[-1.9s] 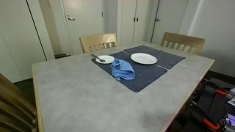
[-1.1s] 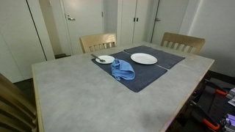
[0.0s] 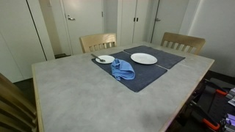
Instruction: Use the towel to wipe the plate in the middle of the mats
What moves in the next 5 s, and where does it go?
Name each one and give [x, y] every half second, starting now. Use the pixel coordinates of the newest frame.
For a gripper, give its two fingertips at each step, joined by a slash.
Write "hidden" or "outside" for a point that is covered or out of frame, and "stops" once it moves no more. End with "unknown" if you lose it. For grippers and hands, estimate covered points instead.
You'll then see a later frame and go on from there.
black robot gripper: outside [130, 8]/[142, 8] [124, 15]/[135, 15] [120, 22]/[131, 21] [120, 31]/[131, 29] [121, 46]/[132, 42] [120, 53]/[130, 49] [119, 57]/[130, 53] [119, 65]/[129, 59] [117, 67]/[127, 61] [116, 67]/[125, 62]

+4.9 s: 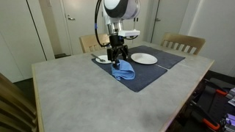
blue towel: [123, 70] [123, 70] [123, 69] [123, 67] [125, 60] [128, 49] [131, 36] [134, 28] [140, 32] [139, 42] [138, 49]
black robot gripper: [115, 67]/[125, 62] [117, 67]/[121, 64] [119, 64]/[121, 63] [120, 59]/[122, 58] [123, 48]/[124, 47] [125, 33]/[127, 33] [129, 18]/[130, 18] [133, 9]/[134, 9] [139, 15]/[140, 15] [139, 28]/[140, 28] [139, 38]/[140, 38]

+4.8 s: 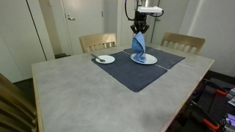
blue towel: [139, 48] [138, 50] [137, 53] [137, 54] [137, 54] [137, 54] [138, 54] [140, 54] [142, 54] [140, 53] [139, 53]
black robot gripper: [139, 36]/[141, 36] [138, 40]/[139, 40] [136, 44]/[138, 45] [136, 46]/[137, 46] [136, 46]/[137, 46] [136, 46]/[138, 46] [138, 46]/[139, 46] [141, 47]/[143, 47] [143, 48]/[145, 49] [139, 48]/[141, 48] [136, 47]/[137, 47]

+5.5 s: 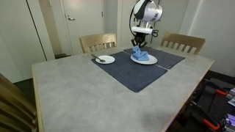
blue towel: [140, 55] [143, 57] [147, 59] [147, 60] [144, 58] [141, 56] [142, 55] [146, 57] [143, 58] [142, 56] [143, 55]
black robot gripper: [137, 49]/[138, 50] [141, 53]/[143, 54] [145, 55]/[146, 56] [143, 55]/[145, 56] [142, 52]/[143, 53] [142, 49]/[143, 50] [144, 49]/[146, 50] [149, 52]/[150, 53] [144, 51]/[146, 52] [141, 49]/[143, 50] [145, 49]/[146, 50]

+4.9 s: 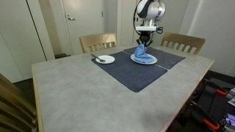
blue towel: [142, 55] [145, 57] [146, 58] [141, 53] [136, 48] [130, 47] [124, 49] [119, 49] [119, 57] [119, 66] [118, 69]
black robot gripper: [143, 48]/[145, 49] [147, 51]/[149, 52] [147, 52]/[148, 52] [140, 42]/[141, 43] [133, 33]/[135, 34] [127, 29]/[129, 29] [121, 33]/[122, 33] [116, 34]/[117, 34] [116, 42]/[118, 42] [117, 54]/[119, 54] [115, 60]/[117, 60]

